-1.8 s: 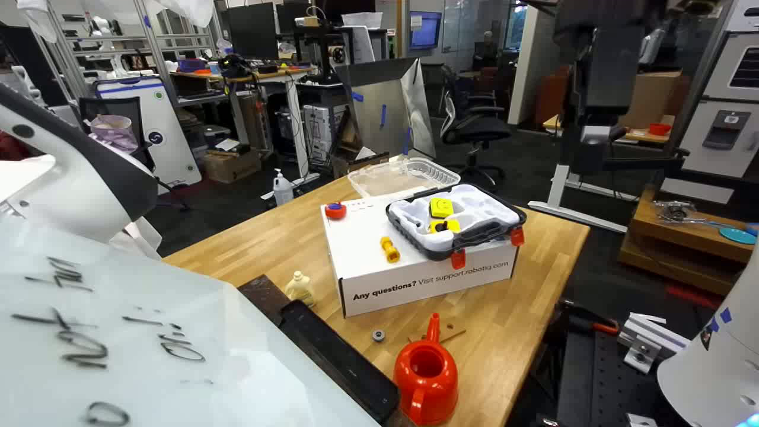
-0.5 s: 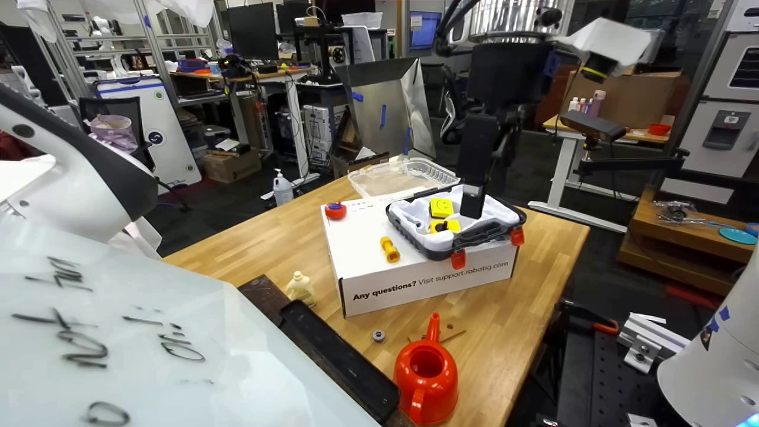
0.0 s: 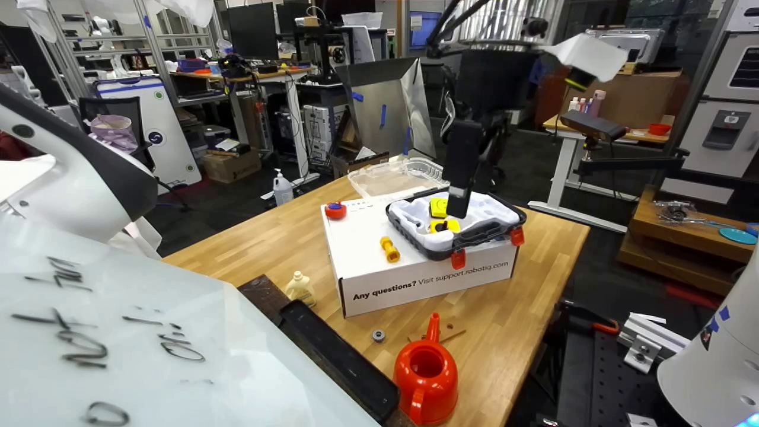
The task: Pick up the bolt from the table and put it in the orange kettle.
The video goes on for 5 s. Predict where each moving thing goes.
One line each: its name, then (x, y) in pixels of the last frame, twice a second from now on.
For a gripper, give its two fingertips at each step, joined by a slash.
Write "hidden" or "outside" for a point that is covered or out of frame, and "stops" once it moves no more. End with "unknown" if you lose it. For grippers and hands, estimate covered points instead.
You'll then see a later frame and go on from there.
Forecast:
gripper: (477, 190)/(457, 212) (429, 224)/(402, 253) (424, 226)/(397, 256) (426, 227)/(397, 256) (413, 246)/(381, 271) (414, 273)/(383, 301) (412, 271)/(380, 298) (398, 282)/(366, 308) (392, 306)/(360, 332) (395, 320)/(363, 345) (400, 323)/(368, 348)

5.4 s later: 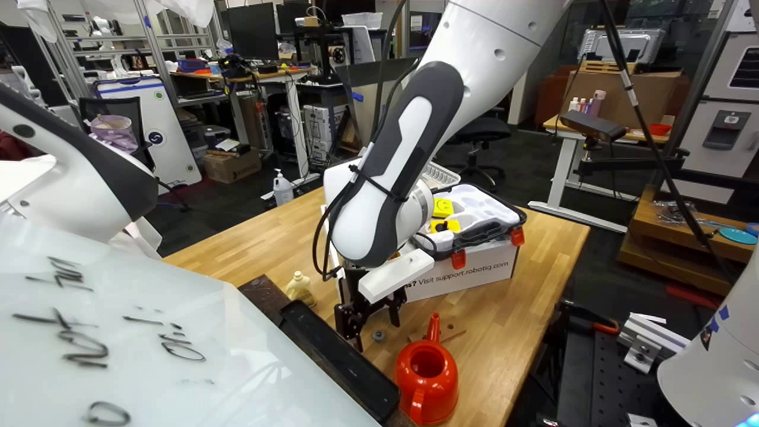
small grey bolt: (378, 336) (378, 336) (378, 336) (378, 336) (378, 336) (377, 336) (374, 335) (371, 322) (381, 304) (398, 311) (416, 325)
gripper: (394, 324)/(361, 348) (382, 323)/(349, 345) (382, 322)/(350, 344) (386, 322)/(354, 344) (390, 324)/(357, 346) (385, 330)/(363, 345) (378, 334)/(369, 340) (373, 320)/(364, 327) (382, 298)/(372, 304) (403, 298)/(392, 304) (424, 316)/(413, 323)

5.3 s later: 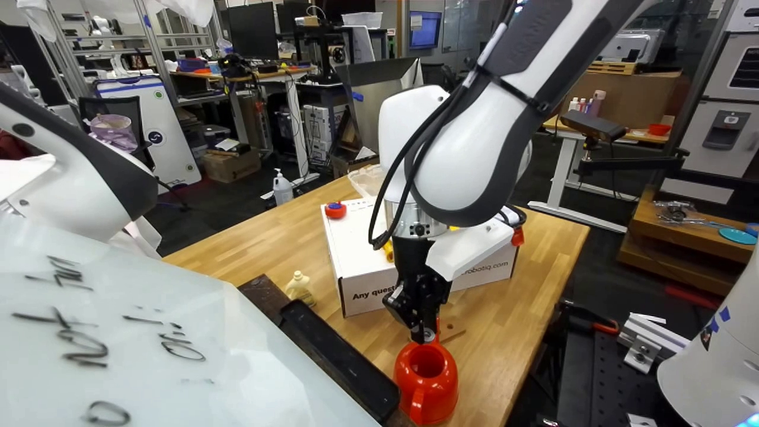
small grey bolt: (428, 334) (427, 345) (426, 356) (425, 365) hidden hidden hidden hidden hidden hidden (408, 368)
gripper: (428, 329)/(418, 338) (435, 353)/(426, 363) (432, 358)/(423, 368) (426, 360)/(416, 370) (429, 354)/(413, 369) (429, 346)/(411, 361) (438, 347)/(422, 363) (439, 351)/(423, 367) (421, 356)/(413, 364) (409, 358)/(409, 358) (409, 345)/(409, 346)

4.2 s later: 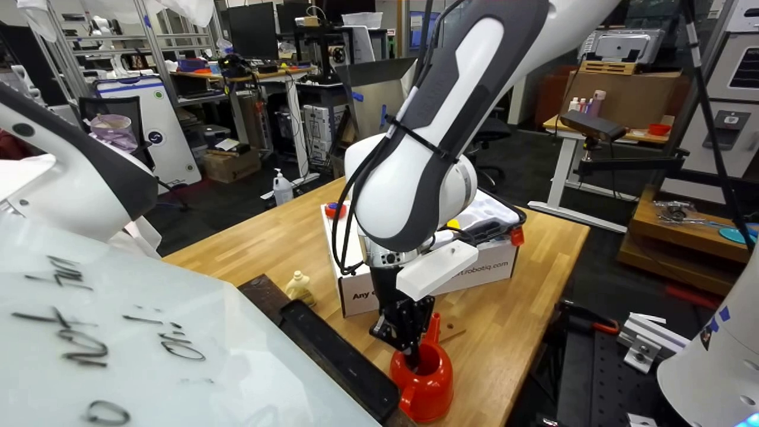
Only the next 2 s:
gripper: (414, 360)/(413, 362) (406, 352)/(405, 353) (423, 343)/(423, 343) (484, 334)/(483, 334) (494, 307)/(483, 311)

